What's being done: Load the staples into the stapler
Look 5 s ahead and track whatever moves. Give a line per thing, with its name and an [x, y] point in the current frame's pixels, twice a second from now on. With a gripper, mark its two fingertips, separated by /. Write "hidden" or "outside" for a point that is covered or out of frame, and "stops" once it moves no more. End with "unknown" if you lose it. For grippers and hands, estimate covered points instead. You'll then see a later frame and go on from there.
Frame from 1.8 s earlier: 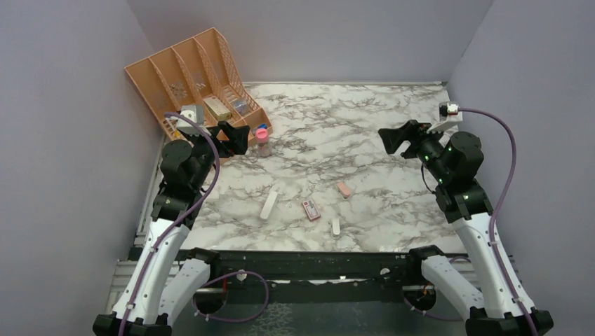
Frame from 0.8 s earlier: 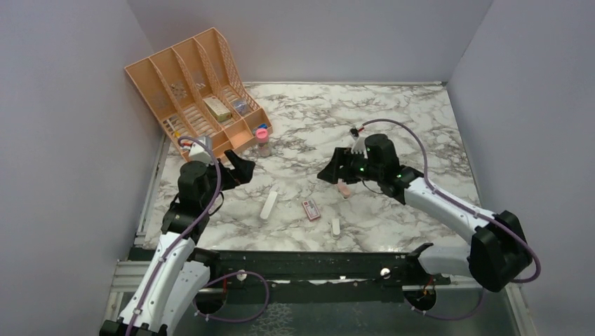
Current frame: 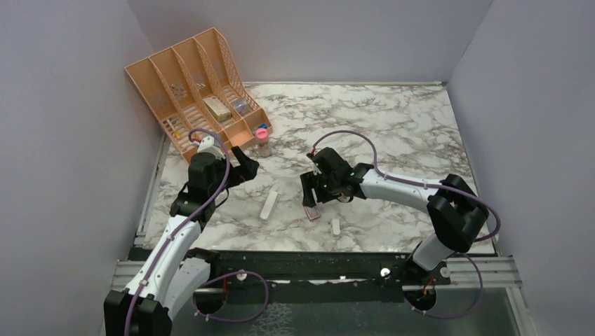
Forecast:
red and white staple box sleeve: [311, 210] [311, 210] [310, 197] [305, 183] [301, 185] [301, 186] [301, 187] [298, 185] [295, 184] stops
robot's left gripper: [236, 170]/[258, 163] [236, 168]/[258, 161] [242, 169]/[263, 162] [255, 172]/[273, 161] [255, 171]/[269, 159] [258, 173]/[272, 161] [267, 174]/[277, 165] [277, 174]/[284, 168] [280, 177]/[287, 171] [284, 175]/[288, 171] [283, 182]/[288, 178]
robot's right gripper: [304, 203]/[320, 198] [302, 212]/[316, 205] [308, 203]/[316, 198] [301, 188]/[305, 180] [300, 192]/[305, 182] [299, 190]/[307, 175] [304, 194]/[309, 181] [302, 189]/[304, 181] [296, 191]/[298, 176] [295, 189]/[296, 179] [293, 191]/[294, 181]

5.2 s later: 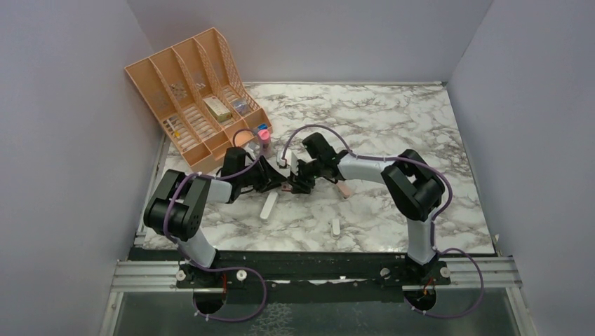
red and white staple box sleeve: [290, 187] [289, 189] [288, 188] [287, 188] [288, 189] [286, 189] [280, 184] stops
robot's left gripper: [282, 182]/[287, 178] [283, 184]/[285, 182] [281, 180]/[282, 179] [280, 182]/[281, 181] [281, 181]/[281, 181] [279, 181]/[279, 181] [269, 177]/[269, 177] [260, 179]/[261, 178] [263, 176]/[270, 170] [269, 176]/[269, 176] [260, 171]/[260, 171]
robot's right gripper: [291, 193]/[292, 183] [289, 195]/[289, 185] [287, 197]/[288, 181] [294, 199]/[295, 185] [299, 197]/[300, 185] [301, 196]/[302, 187] [302, 194]/[302, 186] [304, 192]/[305, 181] [300, 194]/[303, 180] [298, 191]/[300, 181] [298, 189]/[299, 181]

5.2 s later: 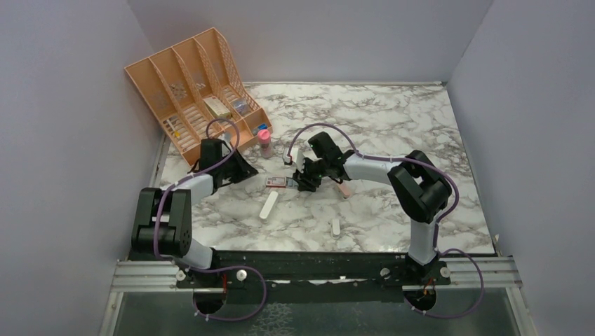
red and white staple box sleeve: [276, 183] [276, 183] [275, 182] [270, 182] [265, 183] stops
robot's left gripper: [256, 172]/[257, 171] [266, 180]/[272, 176] [269, 179]/[269, 179] [263, 178]/[263, 178] [249, 180]/[257, 177] [235, 164]/[256, 157] [238, 158]/[259, 153] [259, 159]/[278, 159] [277, 164]/[293, 165] [282, 166]/[298, 166] [291, 171]/[305, 169]
robot's right gripper: [298, 189]/[299, 180] [298, 189]/[299, 181] [298, 189]/[299, 181] [298, 188]/[299, 181] [300, 191]/[305, 170] [304, 162]/[320, 144] [333, 170]/[354, 165] [341, 194]/[353, 191] [341, 194]/[350, 191] [340, 192]/[347, 190] [340, 191]/[345, 189]

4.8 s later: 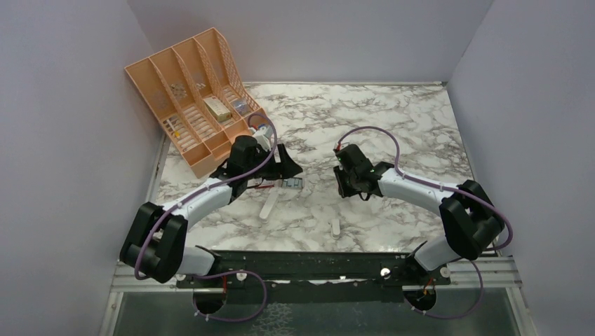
robot's left gripper: [287, 170]/[302, 169] [304, 168]/[316, 165] [316, 173]/[325, 170] [323, 174]/[327, 172] [333, 171]/[334, 171] [335, 173]/[336, 173] [334, 173]/[335, 173] [332, 174]/[333, 174] [331, 178]/[332, 178] stops
robot's right gripper: [341, 192]/[346, 190] [337, 180]/[342, 180] [331, 171]/[335, 173] [330, 171]/[334, 173] [337, 169]/[342, 170] [340, 171]/[345, 172] [340, 173]/[345, 172] [339, 174]/[344, 174] [337, 179]/[343, 179] [334, 182]/[346, 182] [333, 185]/[341, 185]

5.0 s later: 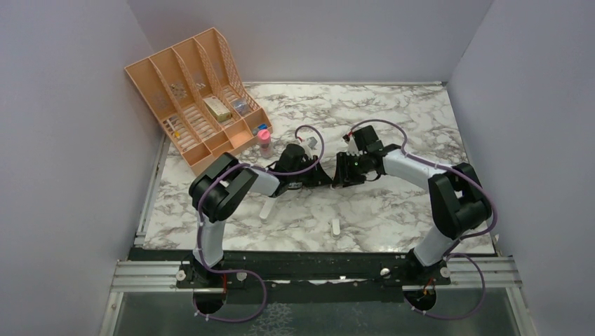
small pink stapler: [337, 183] [339, 183] [339, 181] [337, 181] [338, 181] [338, 181] [337, 179] hidden hidden hidden [335, 170]
robot's right gripper: [333, 185]/[341, 185] [336, 183]/[340, 183] [336, 181]/[340, 181] [337, 178]/[341, 179] [338, 179]/[341, 179] [336, 179]/[340, 179] [335, 178]/[339, 179] [331, 182]/[343, 183] [336, 180]/[342, 180] [336, 168]/[341, 168] [334, 156]/[338, 156]

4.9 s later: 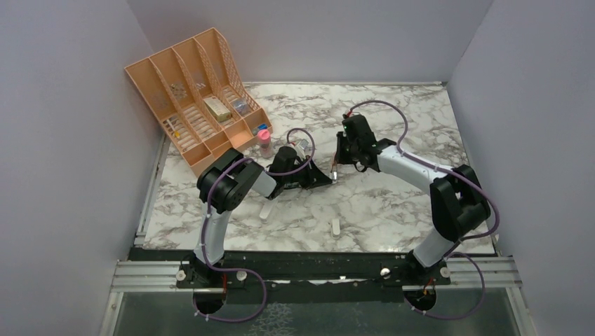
small white stapler piece: [336, 226] [336, 226] [336, 226] [336, 226] [336, 226] hidden hidden hidden hidden [343, 209] [345, 203]
robot's left gripper: [331, 181]/[331, 181] [329, 181]/[330, 180] [327, 182]/[330, 179] [324, 171]/[329, 168] [296, 158]/[311, 155] [291, 167]/[306, 164] [291, 166]/[306, 163] [294, 167]/[308, 164] [296, 168]/[311, 165] [306, 178]/[318, 177] [327, 191]/[332, 191]
robot's right gripper: [336, 158]/[339, 158] [333, 157]/[338, 157] [338, 158]/[346, 158] [343, 186]/[354, 187] [329, 221]/[346, 221] [334, 233]/[343, 232] [338, 226]/[343, 225] [340, 216]/[350, 216] [341, 215]/[350, 215] [341, 210]/[346, 210] [342, 200]/[347, 202]

